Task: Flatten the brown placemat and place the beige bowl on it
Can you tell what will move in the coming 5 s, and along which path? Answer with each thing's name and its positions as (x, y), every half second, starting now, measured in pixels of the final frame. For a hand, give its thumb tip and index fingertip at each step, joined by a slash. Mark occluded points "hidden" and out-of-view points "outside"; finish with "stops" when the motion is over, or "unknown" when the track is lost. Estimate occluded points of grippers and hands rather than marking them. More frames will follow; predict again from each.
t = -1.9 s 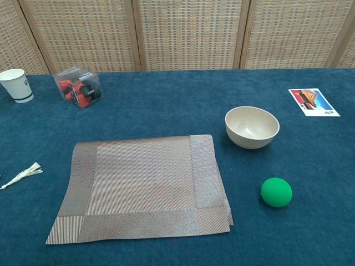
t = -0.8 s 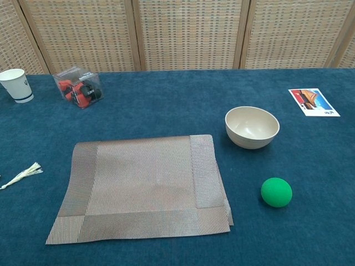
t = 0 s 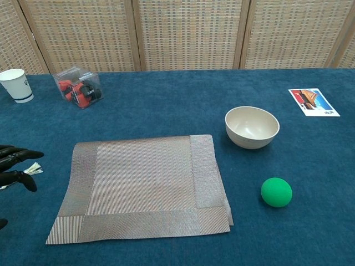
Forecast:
brown placemat: (144, 190) (144, 190) (144, 190) (144, 190) (144, 190) (144, 189) (144, 188) (145, 187) (144, 181) (145, 160) (144, 157)
left robot hand: (6, 222)/(34, 190) (30, 238)/(59, 207) (39, 245)/(67, 216) (44, 247)/(73, 218) (52, 243)/(75, 219) (56, 237)/(67, 228) (61, 220)/(66, 219) (69, 180)/(74, 181) (83, 117)/(88, 115) (86, 81)/(90, 77) (84, 70)/(88, 67)

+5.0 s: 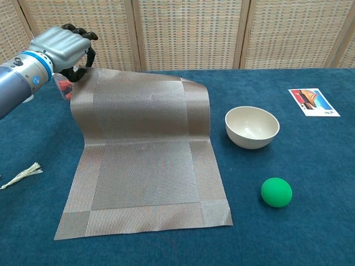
brown placemat: (144, 157) (145, 165) stops
left robot hand: (84, 70)/(88, 67) (75, 85)/(88, 43) (67, 98)/(79, 48) (11, 118)/(20, 66) outside outside outside outside outside outside outside
right robot hand: outside outside outside outside outside (341, 151)/(322, 114) (305, 155)/(288, 124) (273, 159)/(259, 133) (261, 156)/(252, 137) (260, 156)/(256, 140) (259, 155)/(261, 144)

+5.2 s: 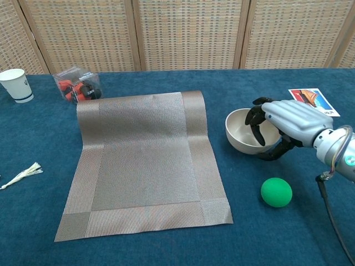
beige bowl: (253, 131) (252, 131) (252, 127) (281, 110) (329, 88) (338, 105) (337, 111) stops
right robot hand: (259, 155)/(263, 145) (256, 154)/(260, 142) (255, 149)/(257, 140) (284, 134)/(286, 124) (331, 111)/(334, 101) (351, 116)/(352, 107) (352, 137)/(346, 109) (338, 151)/(313, 112) (324, 197)/(284, 153) (301, 209)/(264, 167) (296, 210)/(267, 175)

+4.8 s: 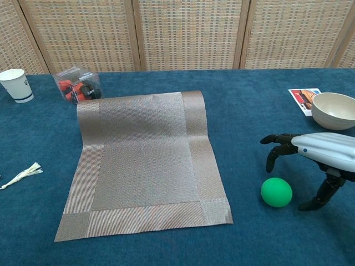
green ball: (276, 192) (277, 193) (280, 189) (306, 145) (340, 115) hidden hidden (352, 138) stops
right robot hand: (300, 208)/(268, 171) (290, 213)/(264, 180) (286, 207)/(267, 178) (308, 160)/(295, 134) (341, 129)/(337, 105) outside outside (343, 167)/(327, 124) (297, 195)/(254, 133) (260, 214)/(215, 145) (249, 224)/(206, 155)

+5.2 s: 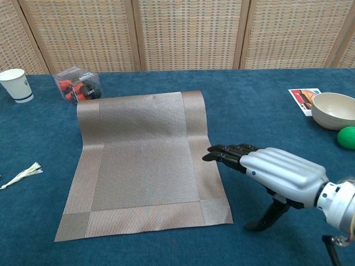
brown placemat: (145, 165) (144, 165) (143, 164) (143, 164) (143, 164) (145, 166) (168, 168) (203, 166) (241, 165) (254, 167) (252, 171)
right robot hand: (246, 227)/(204, 158) (233, 222)/(199, 156) (221, 211)/(197, 162) (214, 209)/(200, 184) (210, 203)/(202, 189) (216, 196)/(212, 189) (247, 179)/(243, 173) (293, 154)/(288, 148) (329, 140)/(323, 135) (347, 133)/(338, 121) (354, 125)/(329, 89)

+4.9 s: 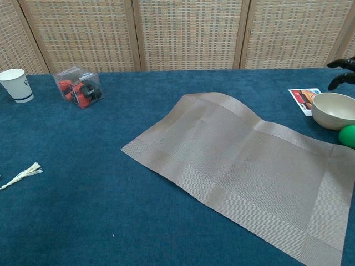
brown placemat: (252, 171) (252, 171) (252, 171) (252, 171) (252, 171) (253, 171) (254, 171) (255, 172) (253, 175) (247, 178) (239, 183)
left robot hand: outside outside (16, 128)/(41, 68) (83, 134)/(112, 91) (106, 147)/(135, 107) (117, 151)/(146, 115) (128, 149)/(155, 121) (139, 140)/(154, 128) (141, 134)/(146, 134) (135, 140)/(141, 140) (125, 157)/(132, 157)

